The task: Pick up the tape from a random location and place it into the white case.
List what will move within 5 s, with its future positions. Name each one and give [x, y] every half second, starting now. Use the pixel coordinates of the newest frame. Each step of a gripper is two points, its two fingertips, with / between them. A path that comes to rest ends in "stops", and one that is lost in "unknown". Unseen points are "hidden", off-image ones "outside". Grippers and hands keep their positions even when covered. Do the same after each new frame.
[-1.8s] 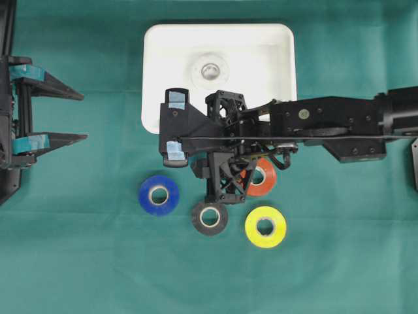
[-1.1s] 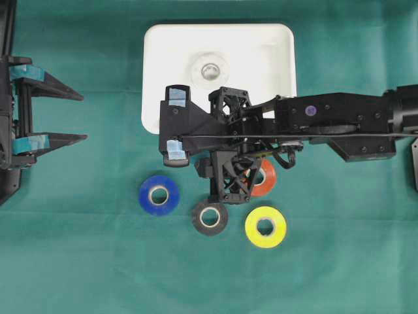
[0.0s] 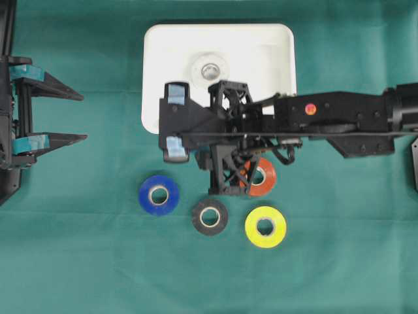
teal tape roll: [206, 140] [210, 63] [234, 55] [257, 46] [266, 43] [266, 43] [266, 51] [259, 71] [256, 78] stops
robot's right gripper: [197, 157]/[199, 139] [201, 82]/[206, 66] [214, 54]/[221, 39] [253, 60]/[261, 45] [253, 59]/[260, 45] [253, 59]/[260, 45] [253, 63]/[260, 49] [245, 87]/[251, 75] [242, 91]/[250, 75] [242, 90]/[260, 55] [249, 70]/[268, 32]

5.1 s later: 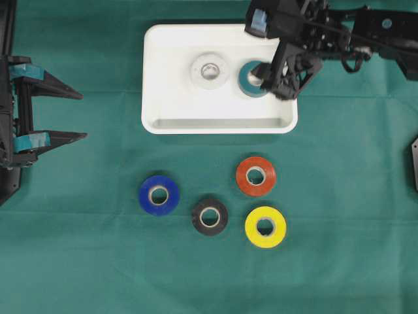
robot's left gripper: [81, 96]/[85, 137] [81, 96]/[85, 137] [81, 96]/[85, 137] [81, 97]/[84, 138] [81, 99]/[84, 139] [83, 109]/[83, 150] [86, 122]/[83, 164] [127, 132]/[123, 173] [195, 143]/[190, 184] [257, 149]/[253, 192] [277, 149]/[273, 193]
robot's right gripper: [246, 74]/[265, 36] [234, 140]/[243, 96] [270, 150]/[276, 104] [330, 152]/[332, 104] [347, 161]/[347, 116] stops

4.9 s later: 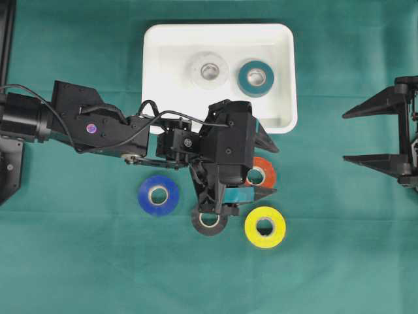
robot's left gripper: [277, 150]/[273, 193] [269, 154]/[264, 196] [258, 157]/[254, 197] [259, 156]/[255, 197] [260, 158]/[256, 198] [263, 158]/[259, 199] [259, 165]/[254, 202] [254, 171]/[250, 206] [255, 172]/[251, 206] [254, 177]/[250, 204] [251, 189]/[249, 198]

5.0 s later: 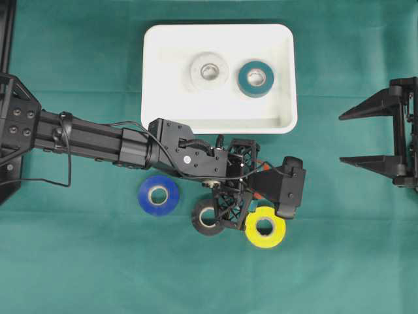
red tape roll: [255, 179] [255, 179] [257, 170] [259, 162] [264, 159] [265, 159] [264, 159] [264, 159] [236, 157] [180, 157] [166, 146]
robot's left gripper: [251, 189]/[249, 198] [250, 189]/[249, 198] [253, 183]/[251, 193] [260, 174]/[258, 185] [262, 170]/[260, 182] [263, 170]/[261, 182] [263, 170]/[260, 182] [263, 170]/[261, 182] [239, 168]/[236, 180] [177, 169]/[174, 181] [160, 168]/[156, 180]

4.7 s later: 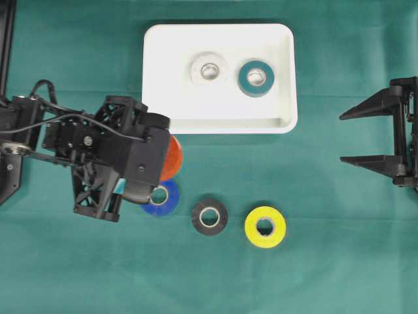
red tape roll: [159, 156] [170, 139] [181, 122] [184, 64] [184, 63] [180, 69] [177, 75] [174, 82] [173, 90] [173, 92] [175, 98]
robot's left gripper: [159, 168]/[156, 180] [161, 168]/[158, 180] [183, 131]/[182, 143] [187, 74]/[189, 85] [187, 72]/[189, 83] [187, 72]/[189, 83] [187, 72]/[189, 83] [178, 90]/[179, 100] [177, 99]/[179, 108] [178, 100]/[179, 109] [178, 84]/[184, 123]

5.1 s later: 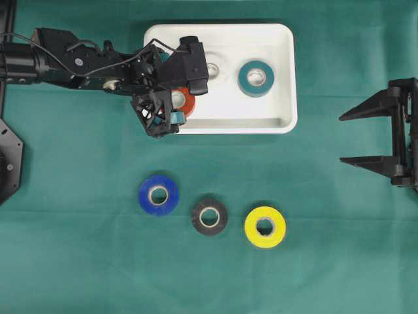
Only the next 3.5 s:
robot's left gripper: [178, 84]/[185, 122] [174, 83]/[181, 121] [170, 68]/[177, 110] [181, 110]/[181, 154] [172, 119]/[170, 166] [136, 108]/[133, 160] [103, 99]/[99, 154] [88, 104]/[84, 158]
robot's right gripper: [343, 162]/[343, 117] [343, 162]/[343, 117] [343, 162]/[343, 118] [343, 162]/[343, 117] [342, 160]/[342, 115] [346, 157]/[346, 110] [352, 153]/[352, 105] [354, 151]/[354, 102]

